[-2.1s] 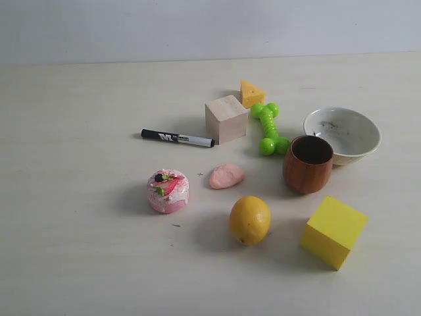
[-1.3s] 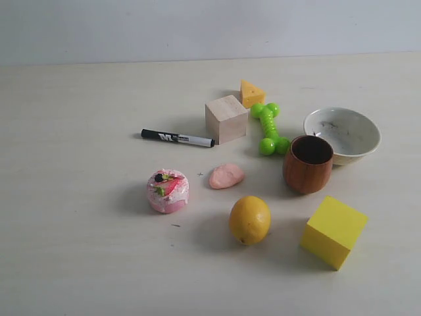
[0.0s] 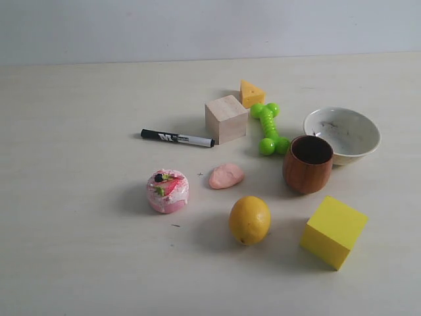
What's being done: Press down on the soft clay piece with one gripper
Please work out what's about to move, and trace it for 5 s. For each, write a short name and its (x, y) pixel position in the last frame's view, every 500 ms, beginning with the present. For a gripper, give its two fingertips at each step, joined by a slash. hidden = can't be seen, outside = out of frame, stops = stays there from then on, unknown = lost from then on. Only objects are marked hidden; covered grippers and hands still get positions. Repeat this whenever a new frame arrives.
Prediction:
robot's left gripper: outside outside outside outside (36, 9)/(36, 9) (121, 61)/(122, 61) (191, 77)/(192, 77) (228, 112)/(229, 112) (231, 143)/(231, 144) (229, 162)/(230, 162) (227, 171)/(228, 172)

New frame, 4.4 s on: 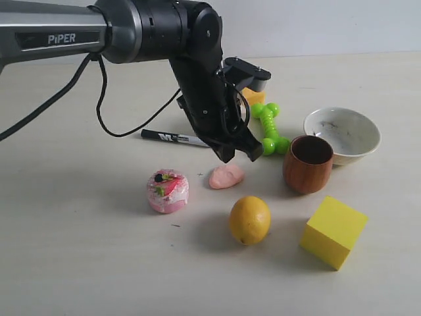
pink soft clay piece: (226, 176) (226, 176) (226, 176) (226, 176) (227, 176) (228, 175) (229, 175) (228, 175) (228, 176) (225, 171) (224, 166)
robot's left gripper: (230, 159)/(230, 159) (228, 170)/(228, 170) (230, 172)/(230, 172) (229, 180)/(229, 181) (228, 187)/(229, 187) (229, 188)/(229, 189) (228, 188)/(228, 188) (229, 180)/(229, 180) (229, 178)/(230, 179) (228, 178)/(229, 178) (226, 169)/(227, 169)

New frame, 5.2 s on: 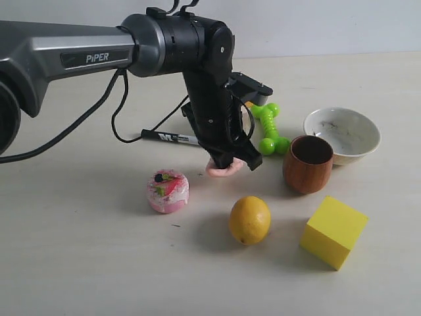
robot's left gripper: (227, 168)/(228, 168) (229, 176)/(230, 176) (225, 171)/(236, 180) (225, 172)/(236, 180) (230, 176)/(230, 176) (225, 172)/(235, 180) (227, 173)/(228, 173) (227, 173)/(227, 173) (225, 176)/(226, 177) (230, 171)/(230, 171) (229, 181)/(230, 181)

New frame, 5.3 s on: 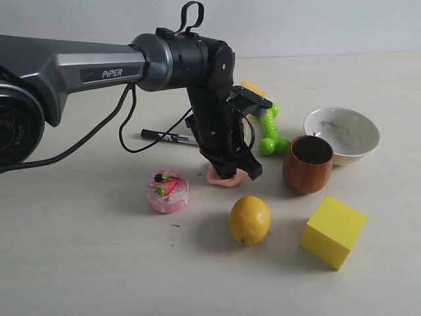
robot's left gripper: (227, 179)/(232, 184) (229, 173)/(232, 176) (227, 172)/(228, 172) (225, 170)/(225, 171) (221, 172)/(222, 172) (229, 152)/(229, 152) (203, 139)/(204, 139) (163, 91)/(164, 91) (154, 66)/(154, 66) outside outside

